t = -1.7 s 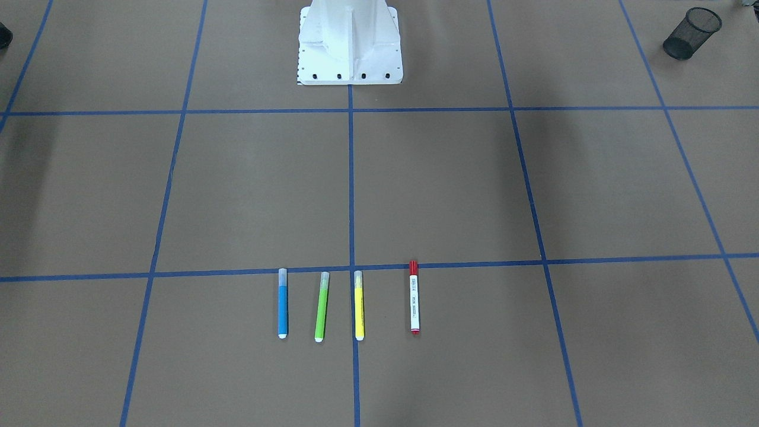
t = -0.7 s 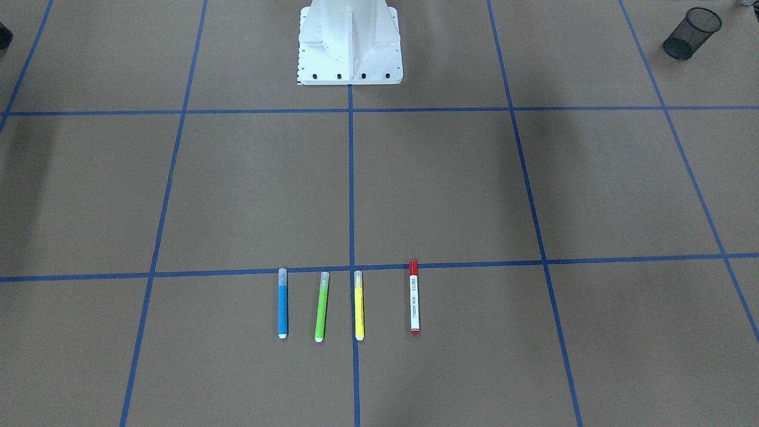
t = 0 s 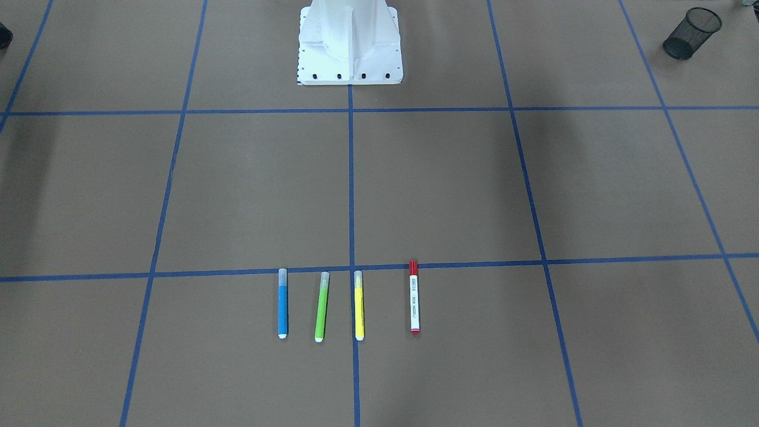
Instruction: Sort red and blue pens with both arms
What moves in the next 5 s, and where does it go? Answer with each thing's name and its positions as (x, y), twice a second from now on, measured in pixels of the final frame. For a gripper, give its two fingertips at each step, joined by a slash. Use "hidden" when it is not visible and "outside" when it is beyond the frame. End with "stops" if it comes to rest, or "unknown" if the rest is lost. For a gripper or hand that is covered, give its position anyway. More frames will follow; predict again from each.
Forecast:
robot's left gripper: outside outside outside/(709, 194) (634, 233)/(585, 221) (522, 247)/(475, 239) (470, 260)/(425, 257) (446, 273)/(402, 270) (438, 282)/(396, 280) (431, 278)/(393, 276) (426, 278)/(397, 277) (422, 279)/(404, 278)
robot's right gripper: outside outside outside outside outside (36, 265)/outside (102, 262)/(49, 268) (144, 261)/(93, 266) (156, 260)/(105, 264) stops

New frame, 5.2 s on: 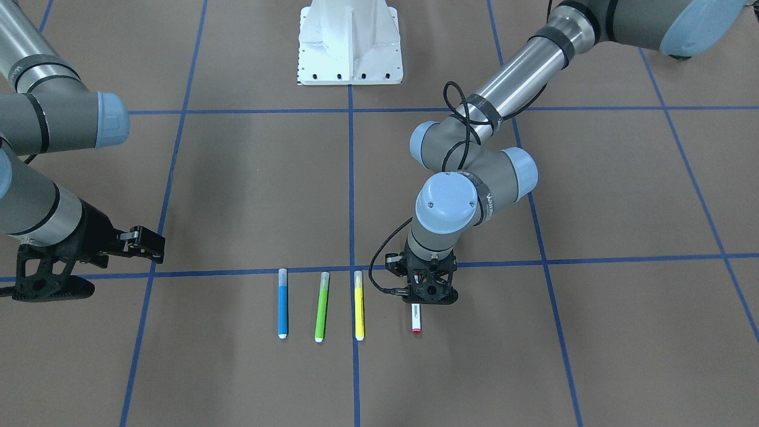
red and white marker: (415, 297) (422, 306) (451, 306) (494, 299) (538, 292) (551, 291) (557, 292) (562, 293) stops
robot's left gripper: (420, 279)/(406, 278) (418, 283)/(410, 283) (442, 293)/(434, 293) (492, 287)/(484, 288) (533, 264)/(525, 265) (546, 262)/(537, 263) (550, 264)/(542, 265) stops
robot's right gripper: (161, 259)/(111, 264) (161, 260)/(110, 264) (194, 261)/(143, 265) (257, 272)/(208, 273) (283, 282)/(237, 283) (298, 281)/(255, 282) (297, 287)/(260, 289) (294, 288)/(266, 290) (284, 289)/(276, 290) stops

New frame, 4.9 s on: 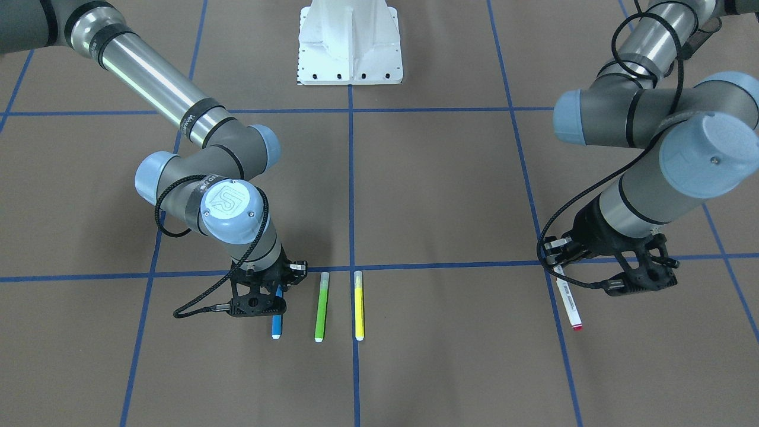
red and white marker: (566, 293) (566, 292) (566, 292) (566, 291) (566, 291) (566, 291) (588, 282) (620, 268) (653, 255) hidden hidden
blue marker: (279, 304) (279, 304) (279, 304) (279, 304) (279, 304) (281, 303) (236, 296) (168, 287) (99, 278) hidden hidden
robot's left gripper: (555, 263)/(547, 264) (555, 262)/(547, 263) (555, 262)/(547, 263) (555, 262)/(546, 263) (555, 261)/(547, 262) (555, 261)/(547, 262) (555, 257)/(547, 258) (569, 242)/(561, 243) (626, 228)/(617, 228) (710, 212)/(700, 211) outside
robot's right gripper: (287, 289)/(273, 290) (286, 289)/(274, 290) (287, 289)/(272, 290) (288, 287)/(273, 288) (289, 286)/(273, 287) (289, 286)/(276, 287) (289, 285)/(280, 286) (250, 277)/(240, 278) (130, 262)/(119, 264) (19, 232)/(6, 235) outside

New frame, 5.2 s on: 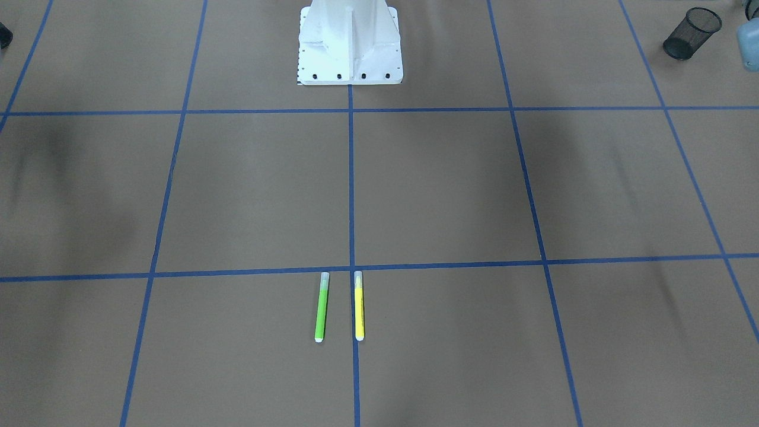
red and white marker: hidden hidden hidden hidden (736, 7) (727, 5) (715, 3) (705, 13) (694, 23) (693, 27) (694, 30)
robot's left gripper: outside outside outside outside outside outside outside outside outside outside/(722, 9) outside

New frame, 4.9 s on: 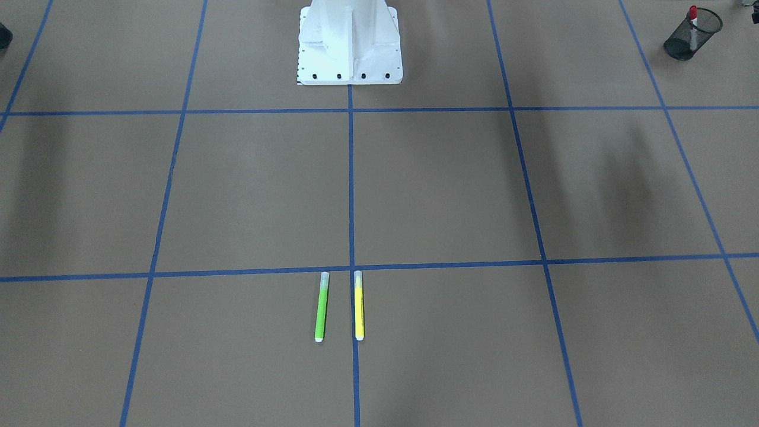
robot's left gripper: outside/(754, 19) outside outside outside outside outside outside outside outside outside outside

